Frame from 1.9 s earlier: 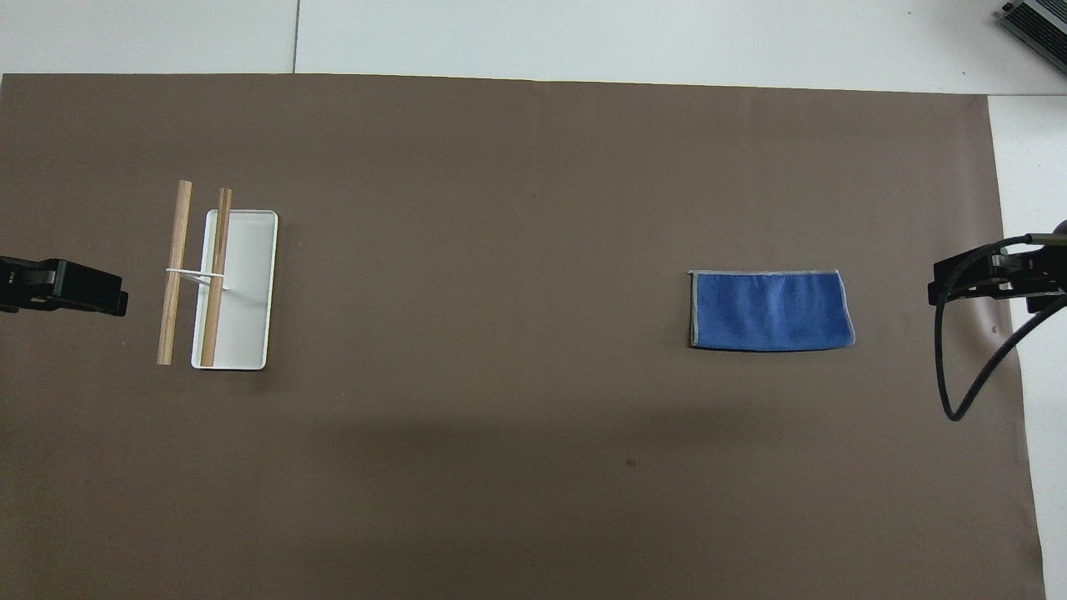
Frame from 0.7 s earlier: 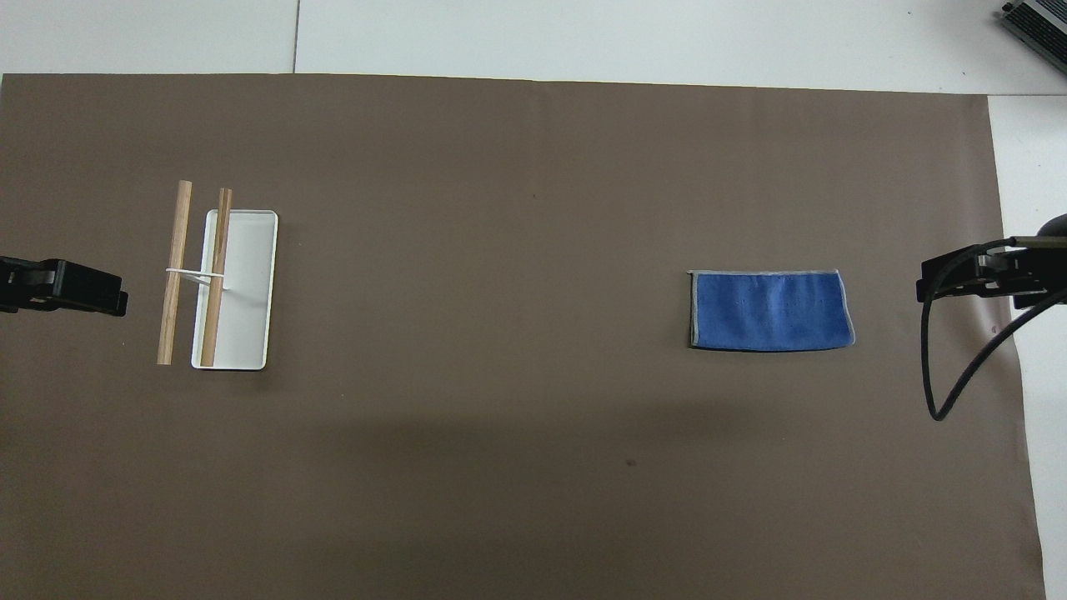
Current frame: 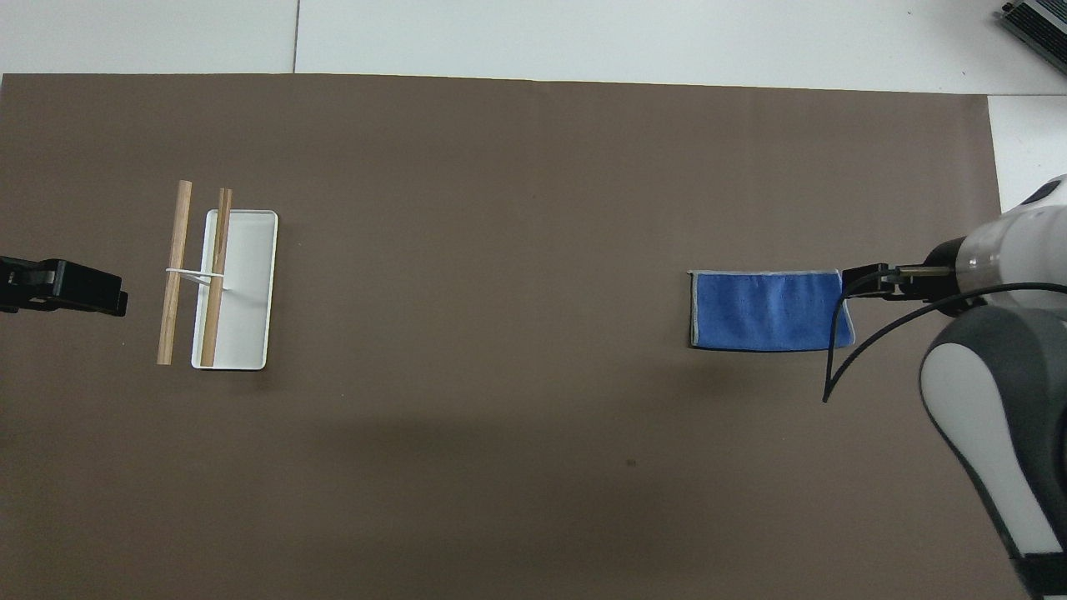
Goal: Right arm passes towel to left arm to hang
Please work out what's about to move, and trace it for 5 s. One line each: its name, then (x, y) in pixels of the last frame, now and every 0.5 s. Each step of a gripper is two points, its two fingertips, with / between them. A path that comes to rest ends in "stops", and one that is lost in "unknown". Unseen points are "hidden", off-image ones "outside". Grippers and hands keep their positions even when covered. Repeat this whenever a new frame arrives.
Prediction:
blue towel: (772, 310) (772, 310) (772, 310) (772, 310) (772, 309) (771, 306) (757, 298) (710, 261) (623, 245) (542, 242) (497, 230)
robot's left gripper: (115, 303)/(14, 301) (115, 303)/(14, 301) (115, 303)/(14, 301) (115, 303)/(14, 301) (115, 303)/(14, 301) (115, 303)/(14, 301) (115, 304)/(14, 301) (115, 304)/(14, 301) (115, 304)/(14, 301) (131, 310)/(31, 306) (242, 256)/(169, 289)
robot's right gripper: (921, 293)/(846, 289) (840, 301)/(778, 300) (810, 298)/(752, 304) (799, 299)/(743, 304) (795, 303)/(741, 307) (778, 302)/(754, 304) (762, 300)/(760, 300) (723, 258)/(721, 258) (638, 235)/(635, 235) (556, 242)/(554, 242) (514, 225)/(513, 223)

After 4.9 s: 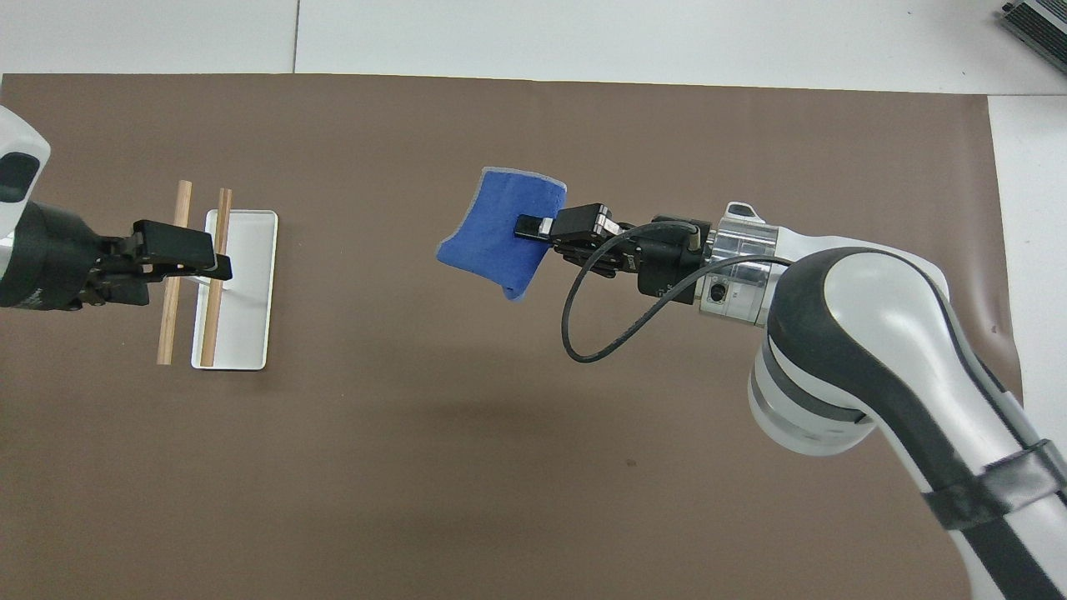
blue towel: (502, 230) (476, 229) (466, 228) (468, 222) (469, 218) (469, 217) (469, 216) (467, 217) (441, 222) (365, 218) (297, 230)
robot's left gripper: (221, 268)/(144, 292) (306, 223)/(255, 284) (377, 211)/(351, 294) (425, 210)/(416, 294) (424, 180)/(425, 265) (433, 173)/(435, 254) (434, 191)/(435, 212) (425, 195)/(425, 197) (415, 189)/(415, 191) (331, 165)/(331, 167) (257, 182)/(258, 184)
robot's right gripper: (520, 229)/(519, 227) (483, 225)/(483, 223) (482, 227)/(481, 226) (482, 218)/(482, 216) (482, 216)/(482, 215) (482, 216)/(482, 214) (482, 216)/(482, 214) (482, 216)/(482, 214) (518, 221)/(506, 192) (620, 215)/(584, 188) (733, 228)/(675, 221)

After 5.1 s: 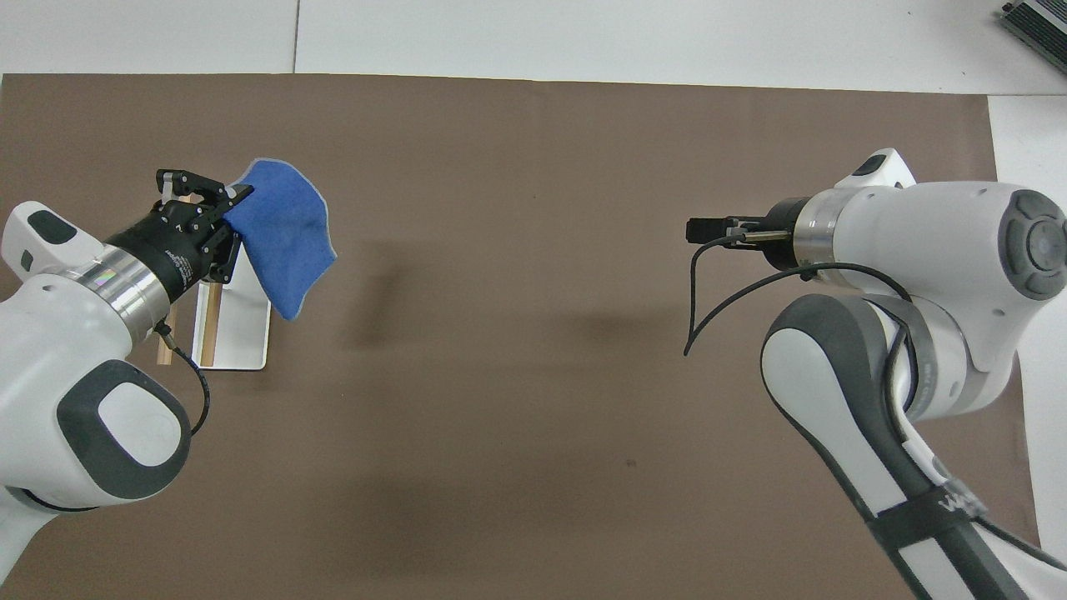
blue towel: (282, 233) (225, 240) (193, 248) (178, 254) (176, 255) (177, 255) (198, 257) (208, 258) stops
robot's left gripper: (244, 188)/(244, 189) (169, 199)/(170, 201) (108, 208)/(109, 210) (78, 220)/(79, 222) (71, 223)/(82, 234) (21, 221)/(65, 257) outside/(29, 256) (0, 188)/(49, 251) (165, 186)/(155, 252) (228, 196)/(164, 231) (182, 217)/(91, 222)
robot's right gripper: (752, 232)/(690, 229) (821, 232)/(747, 228) (925, 237)/(840, 229) (1055, 266)/(955, 258) (1006, 299)/(913, 293) (1012, 299)/(918, 292) (1012, 304)/(920, 300) (1010, 305)/(918, 301) stops

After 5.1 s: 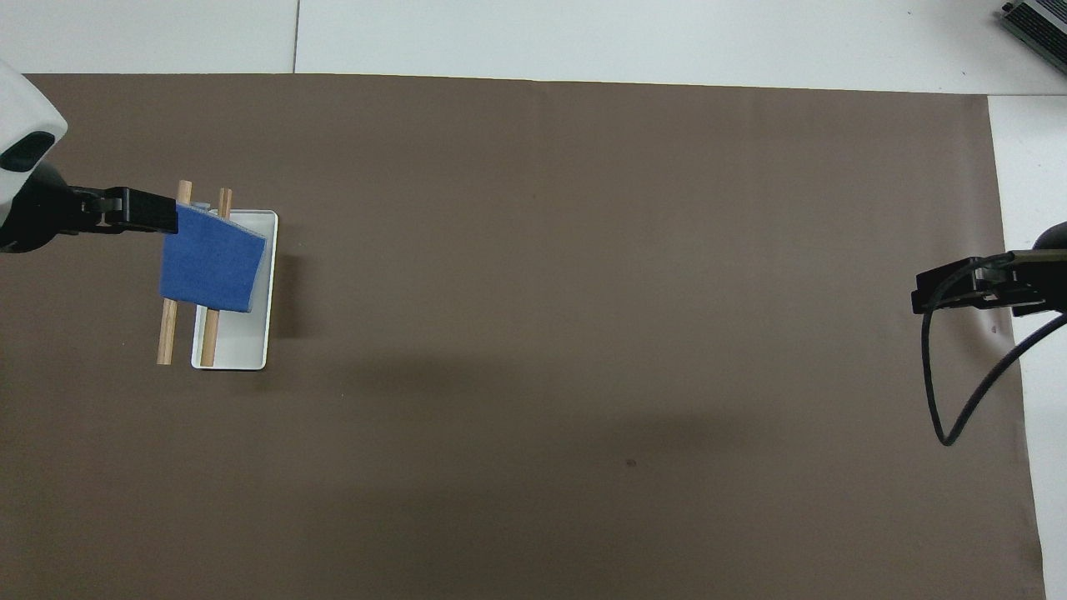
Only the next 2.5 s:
robot's left gripper: (169, 221)/(75, 223) (133, 274)/(32, 266) (113, 283)/(9, 276) (112, 284)/(9, 277) (96, 287)/outside (87, 292)/outside

